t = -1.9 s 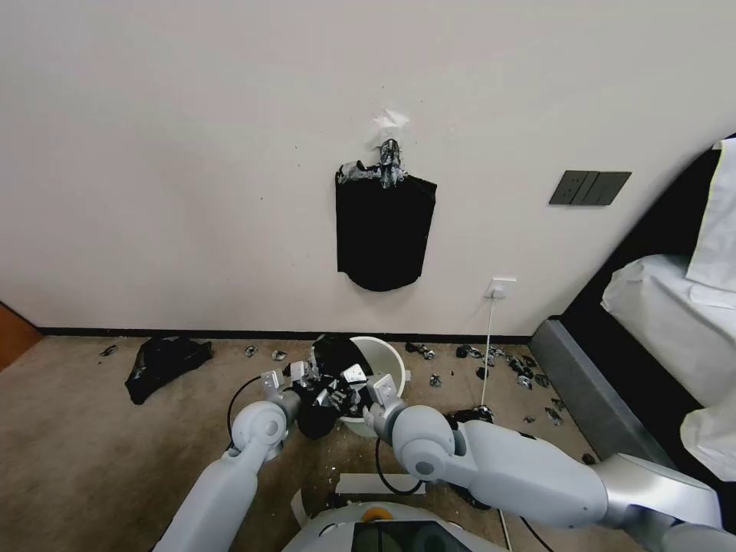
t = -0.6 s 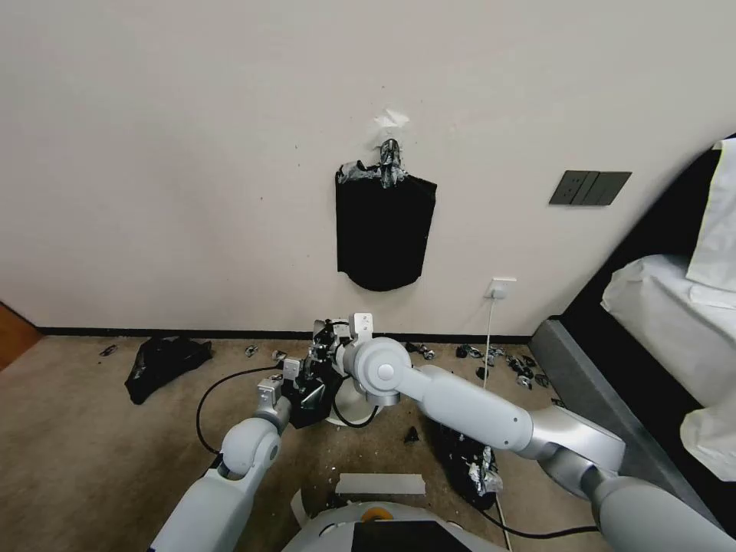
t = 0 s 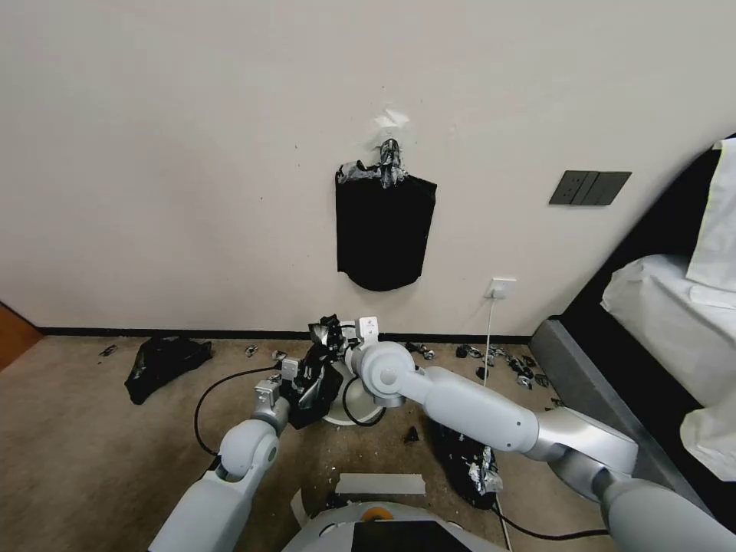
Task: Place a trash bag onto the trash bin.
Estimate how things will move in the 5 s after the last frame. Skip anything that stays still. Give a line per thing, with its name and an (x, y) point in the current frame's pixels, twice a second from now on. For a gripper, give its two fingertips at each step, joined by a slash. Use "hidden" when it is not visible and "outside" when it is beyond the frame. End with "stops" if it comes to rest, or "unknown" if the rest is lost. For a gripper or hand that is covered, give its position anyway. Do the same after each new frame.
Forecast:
black trash bag: (315, 376) (316, 370) (320, 362) (321, 361) (326, 355) (330, 348) (332, 349) (331, 346) (325, 339) stops
white round trash bin: (348, 378) (345, 375) (341, 365) (338, 373) (336, 372) (334, 360) (334, 356) (331, 349) (326, 340) stops
robot's left gripper: (313, 357)/(314, 357) (311, 356)/(312, 356) (307, 354)/(308, 354) (306, 359)/(306, 359) (302, 353)/(303, 353) (296, 341)/(296, 340) (296, 337)/(297, 337) (293, 336)/(294, 336) (287, 332)/(287, 332) stops
robot's right gripper: (332, 346)/(330, 346) (342, 331)/(342, 331) (355, 317)/(355, 317) (350, 320)/(350, 320) (369, 318)/(369, 318) (381, 336)/(379, 336) (383, 359)/(383, 359) (382, 370)/(379, 371) (392, 360)/(377, 371) (371, 358)/(347, 391) (345, 353)/(319, 384)

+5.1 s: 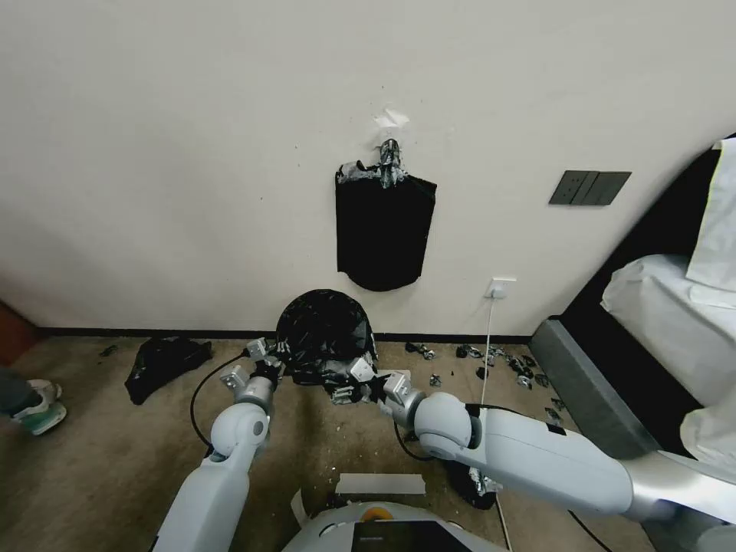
black trash bag: (324, 337) (331, 335) (333, 336) (334, 338) (339, 337) (340, 336) (332, 335) (325, 335) (328, 340) (332, 346) (337, 350)
white round trash bin: (325, 338) (331, 336) (333, 336) (335, 337) (338, 336) (339, 336) (332, 335) (325, 335) (328, 340) (332, 347) (337, 352)
robot's left gripper: (287, 333)/(288, 333) (293, 330)/(294, 330) (297, 330)/(297, 330) (300, 329)/(300, 328) (303, 336)/(304, 335) (305, 339)/(306, 338) (296, 336)/(297, 336) (290, 335)/(290, 334) (282, 334)/(283, 334) (289, 333)/(290, 333) (302, 334)/(303, 334)
robot's right gripper: (345, 354)/(321, 383) (342, 361)/(332, 373) (337, 374)/(336, 375) (342, 398)/(342, 398) (356, 375)/(356, 375) (360, 370)/(360, 372) (363, 367)/(355, 379) (376, 366)/(357, 393) (394, 355)/(382, 371) (370, 354)/(368, 356) (337, 356)/(335, 358)

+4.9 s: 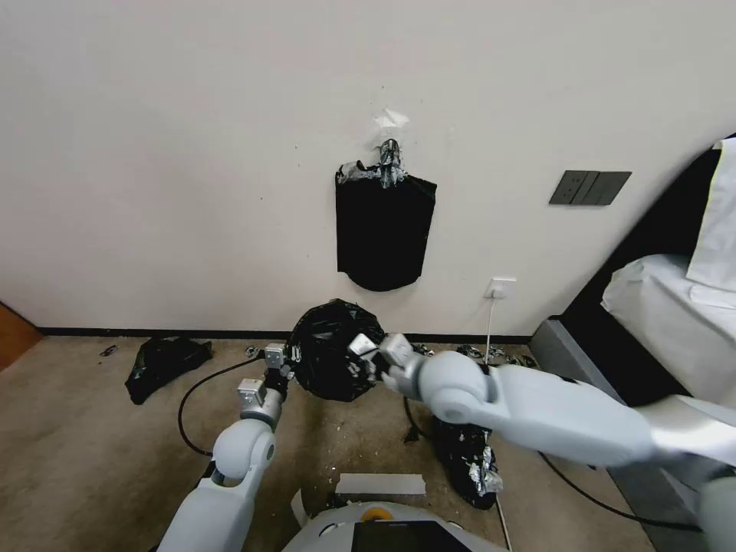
black trash bag: (336, 350) (341, 353) (343, 353) (348, 355) (349, 355) (351, 354) (351, 353) (352, 353) (348, 354) (340, 351) (338, 353)
white round trash bin: (336, 351) (341, 354) (343, 355) (348, 356) (349, 356) (351, 355) (351, 354) (352, 354) (348, 355) (340, 353) (338, 354)
robot's right gripper: (341, 358)/(339, 360) (340, 349)/(338, 350) (344, 345)/(343, 346) (340, 347)/(339, 349) (344, 347)/(342, 348) (345, 350)/(344, 352) (347, 350)/(346, 351) (349, 350)/(347, 352) (342, 352)/(340, 353) (332, 338)/(330, 340) (326, 302)/(324, 303)

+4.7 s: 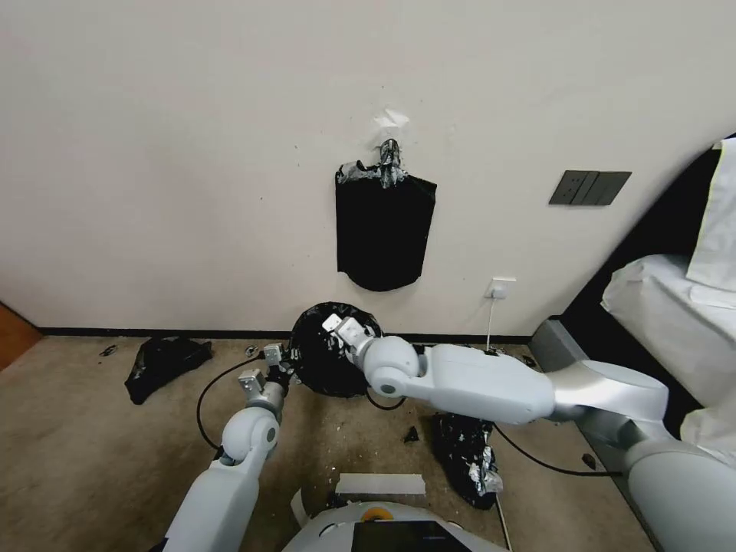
black trash bag: (336, 350) (339, 356) (342, 363) (348, 381) (354, 389) (358, 395) stops
white round trash bin: (336, 351) (339, 357) (342, 364) (348, 382) (354, 390) (358, 396) stops
robot's left gripper: (298, 340)/(299, 340) (300, 346)/(301, 345) (304, 355)/(304, 354) (312, 375)/(312, 375) (317, 382)/(318, 382) (318, 385)/(323, 383) (309, 387)/(329, 379) (297, 380)/(327, 369) (283, 351)/(315, 343) (275, 325)/(309, 321) (271, 321)/(305, 317)
robot's right gripper: (328, 328)/(326, 330) (327, 293)/(325, 294) (333, 277)/(331, 278) (338, 274)/(336, 276) (341, 274)/(338, 276) (342, 276)/(340, 277) (343, 274)/(341, 276) (344, 275)/(341, 277) (357, 272)/(336, 282) (370, 261)/(337, 279) (373, 254)/(341, 273)

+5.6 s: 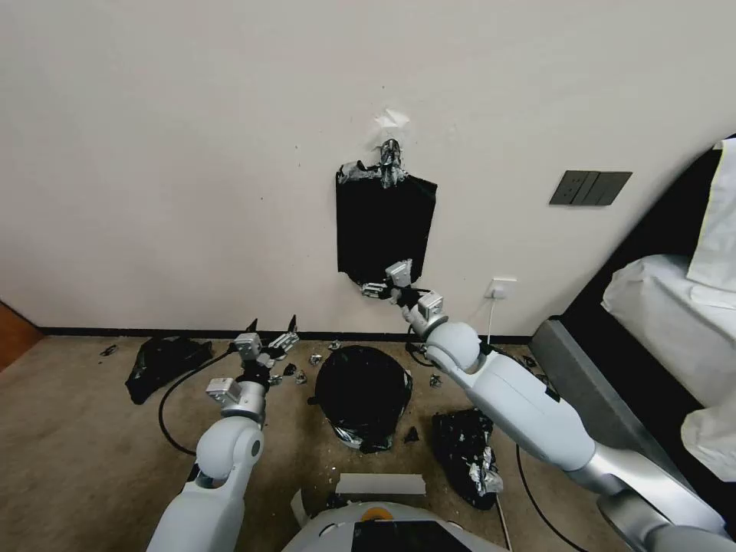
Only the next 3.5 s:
robot's left gripper: (255, 321)/(292, 317) (233, 326)/(273, 320) (208, 337)/(252, 328) (198, 353)/(246, 344) (202, 373)/(249, 365) (224, 374)/(266, 368) (235, 374)/(276, 370) (235, 375)/(276, 370)
robot's right gripper: (391, 251)/(358, 269) (436, 245)/(400, 261) (483, 265)/(442, 276) (520, 302)/(474, 314) (511, 331)/(468, 340) (494, 350)/(454, 357) (493, 359)/(453, 364) (493, 359)/(453, 364)

